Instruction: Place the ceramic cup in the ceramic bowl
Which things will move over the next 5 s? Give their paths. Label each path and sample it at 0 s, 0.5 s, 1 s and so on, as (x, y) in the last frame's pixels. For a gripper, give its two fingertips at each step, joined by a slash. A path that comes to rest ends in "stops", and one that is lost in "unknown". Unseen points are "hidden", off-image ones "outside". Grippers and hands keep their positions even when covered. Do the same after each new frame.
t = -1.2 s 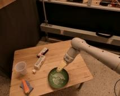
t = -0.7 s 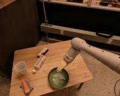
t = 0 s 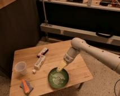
translucent white cup: (21, 68) (21, 68) (21, 68) (21, 68) (21, 68) (21, 68) (21, 68) (22, 68) (22, 68) (23, 68) (24, 68)
robot's right gripper: (65, 66)/(58, 72) (65, 66)/(58, 72) (64, 65)/(58, 72) (52, 59)/(44, 69) (37, 55)/(28, 65) (26, 52)/(17, 62) (24, 53)/(17, 62) (30, 57)/(24, 65) (30, 60)/(24, 69) (26, 62)/(22, 68) (27, 66)/(26, 67)

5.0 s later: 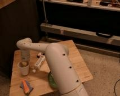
translucent white cup: (24, 68) (27, 67) (39, 64) (56, 66) (60, 67) (65, 69) (62, 71) (60, 73) (57, 75) (58, 74) (59, 74)
robot's right gripper: (27, 66)/(26, 67) (30, 65)/(29, 66) (40, 63)/(40, 64) (56, 64)/(55, 64) (68, 66)/(67, 67) (65, 68)/(65, 68) (62, 70)/(62, 71) (61, 72)/(61, 72) (58, 71)/(57, 76) (61, 67)/(58, 78) (61, 66)/(58, 77)

